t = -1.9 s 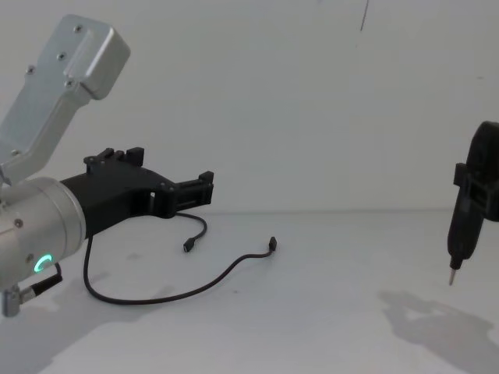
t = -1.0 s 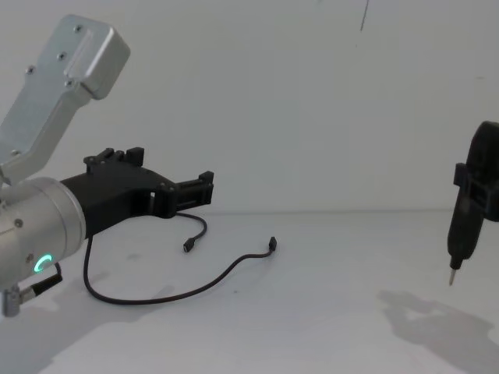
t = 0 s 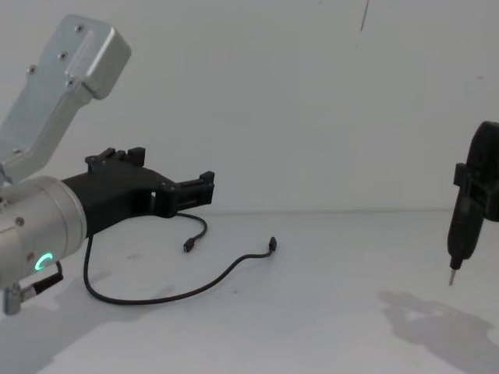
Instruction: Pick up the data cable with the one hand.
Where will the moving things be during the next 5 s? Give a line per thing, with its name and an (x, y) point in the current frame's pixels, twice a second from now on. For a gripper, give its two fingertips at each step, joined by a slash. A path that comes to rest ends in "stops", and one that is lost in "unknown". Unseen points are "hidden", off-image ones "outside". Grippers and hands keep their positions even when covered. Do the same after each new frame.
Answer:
robot's left gripper: (148, 150)/(213, 176) (161, 167)/(220, 187) (172, 180)/(227, 191) (191, 196)/(243, 208) (206, 219)/(256, 235) (217, 233)/(266, 250) (218, 245)/(268, 262) (225, 250)/(266, 264) (227, 253)/(263, 265) (229, 254)/(260, 265) (231, 256)/(257, 265)

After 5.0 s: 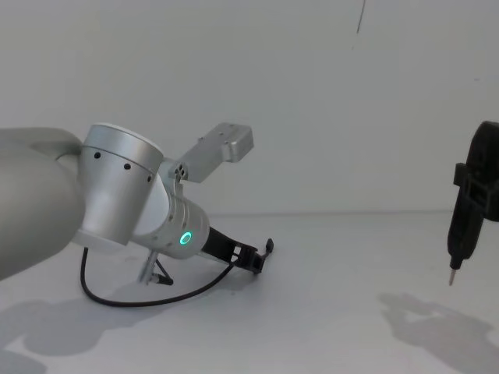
black data cable: (165, 266) (164, 265) (163, 265) (162, 264) (160, 264) (159, 264) (158, 263) (156, 254) (155, 246) (159, 244) (168, 241)
black and blue tester pen: (473, 196) (473, 196) (473, 196) (473, 196) (473, 196) (473, 196) (473, 195) (471, 170) (471, 135) (473, 105) (464, 103)
robot's left gripper: (231, 256)/(257, 265) (233, 257)/(255, 264) (235, 257)/(252, 263) (237, 258)/(249, 262) (239, 259)/(247, 262) (240, 259)/(245, 261) (240, 259)/(244, 260) (238, 242)/(242, 244) (238, 218)/(241, 221) (237, 228)/(240, 231) (246, 231)/(248, 235)
robot's right gripper: (464, 176)/(483, 173) (464, 176)/(483, 173) (464, 176)/(483, 173) (464, 176)/(483, 173) (464, 176)/(483, 173) (464, 176)/(483, 173) (464, 176)/(483, 173) (462, 150)/(481, 148) (464, 112)/(481, 113) (469, 78)/(486, 80) (458, 81)/(475, 82)

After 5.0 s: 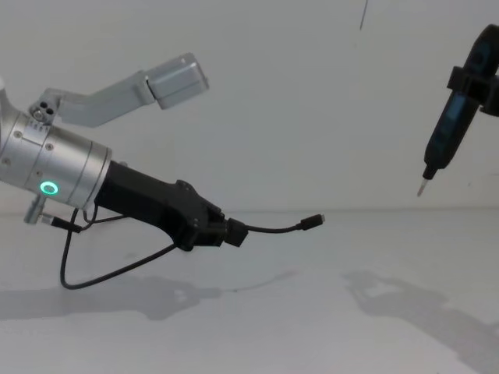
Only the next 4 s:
black data cable: (168, 241) (184, 231) (193, 228) stops
black and blue tester pen: (464, 103) (448, 116) (441, 113) (437, 97) (428, 98) (419, 100) (416, 99) (413, 98) (411, 99)
robot's left gripper: (246, 231)/(248, 235) (259, 214)/(260, 218) (269, 206)/(270, 210) (273, 203)/(274, 207) stops
robot's right gripper: (458, 81)/(475, 82) (441, 96)/(459, 97) (435, 91)/(452, 93) (431, 74)/(448, 77) (422, 76)/(439, 79) (413, 78)/(430, 80) (409, 78)/(425, 80) (405, 77)/(422, 79) (404, 77)/(420, 79)

